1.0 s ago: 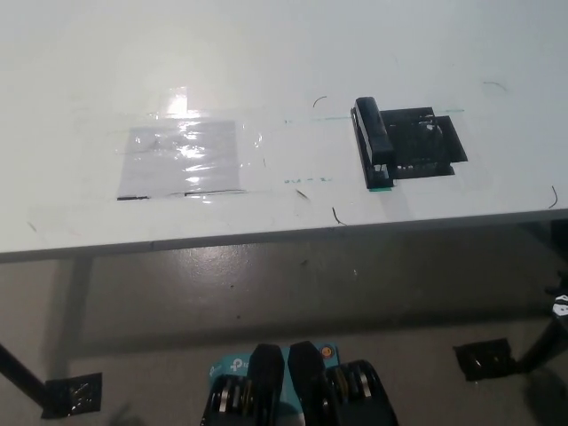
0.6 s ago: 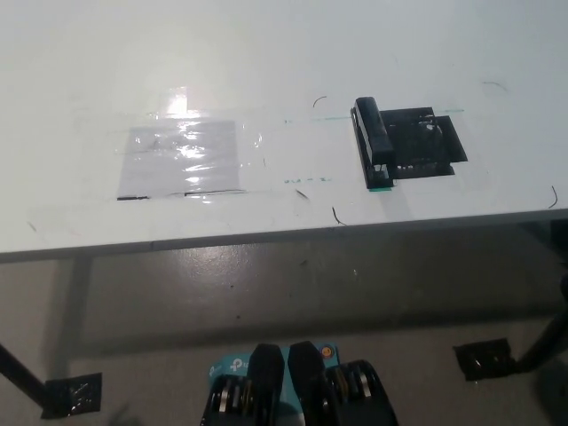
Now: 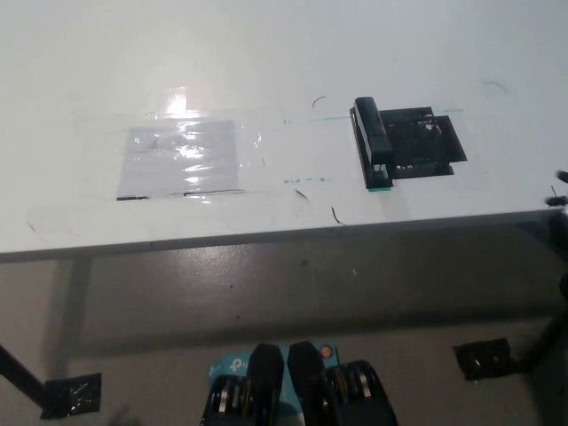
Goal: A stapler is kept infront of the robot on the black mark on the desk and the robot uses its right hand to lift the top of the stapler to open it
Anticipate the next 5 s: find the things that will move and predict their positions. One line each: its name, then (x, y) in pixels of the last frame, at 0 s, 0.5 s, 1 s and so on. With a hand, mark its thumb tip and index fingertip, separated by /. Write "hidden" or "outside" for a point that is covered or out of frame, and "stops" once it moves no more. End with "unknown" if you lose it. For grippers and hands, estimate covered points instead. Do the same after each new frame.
black stapler: (373, 143) (373, 143) (373, 143) (373, 143) (373, 143) (371, 140) (368, 132) (365, 120) (368, 119) (370, 140) (373, 141)
right robot hand: (566, 187)/(566, 148) (495, 180)/(515, 140) (435, 171)/(446, 150) (399, 177)/(411, 166) (394, 175)/(402, 165) (393, 155)/(395, 145) (382, 100)/(388, 84) (375, 66)/(380, 48) (391, 34)/(395, 23) (405, 0)/(409, 0) (396, 12)/(404, 8)

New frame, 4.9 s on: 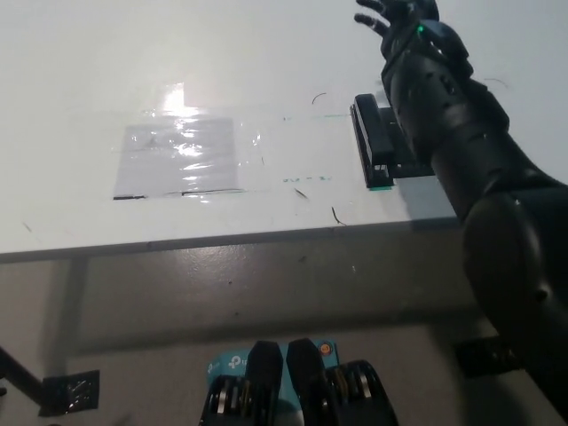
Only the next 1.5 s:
right robot hand: (390, 0)/(396, 0) (420, 61)/(436, 41) (505, 154)/(516, 132) (554, 289)/(566, 264)

